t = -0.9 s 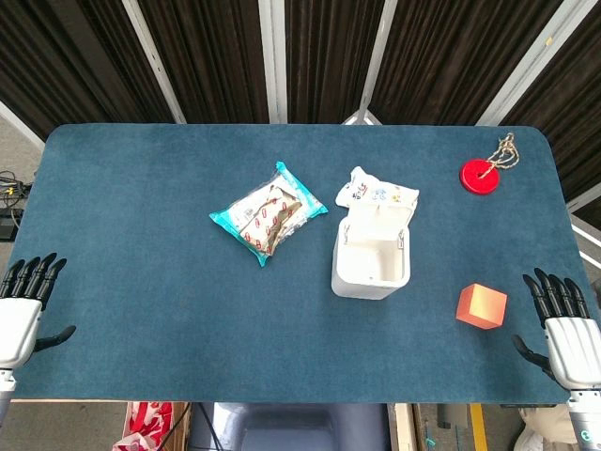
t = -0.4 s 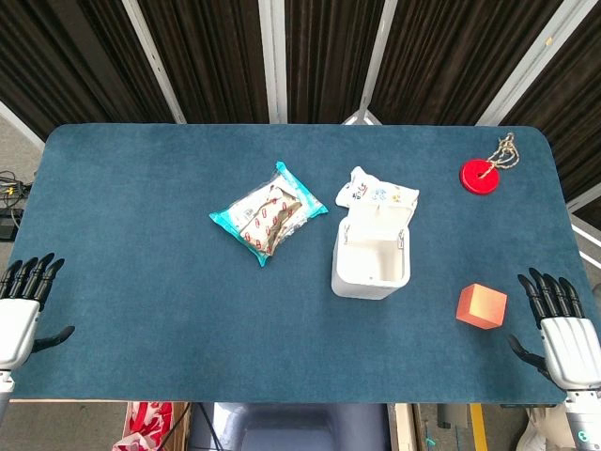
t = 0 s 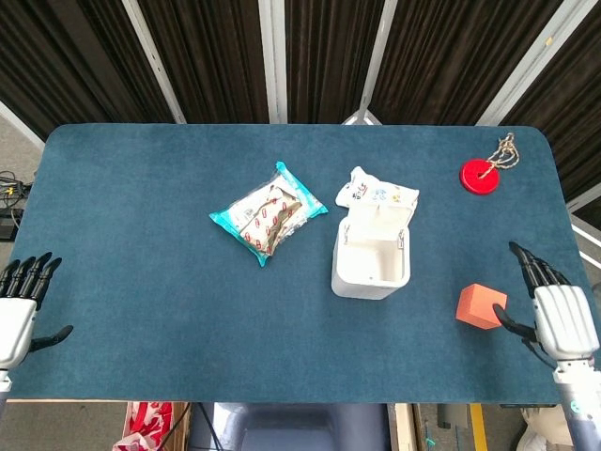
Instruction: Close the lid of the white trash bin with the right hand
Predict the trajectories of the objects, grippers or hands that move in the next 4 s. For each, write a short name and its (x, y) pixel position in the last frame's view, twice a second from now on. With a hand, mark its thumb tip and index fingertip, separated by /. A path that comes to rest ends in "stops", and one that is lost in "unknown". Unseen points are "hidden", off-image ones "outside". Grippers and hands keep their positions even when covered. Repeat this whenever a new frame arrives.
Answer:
right robot hand: (494, 304)/(510, 242) (475, 247)/(473, 192) (445, 223)/(433, 176) (419, 225)/(404, 187) (405, 241)/(387, 207) (400, 269)/(379, 236) (395, 292)/(373, 262) (389, 297)/(367, 266) (406, 274)/(386, 238)

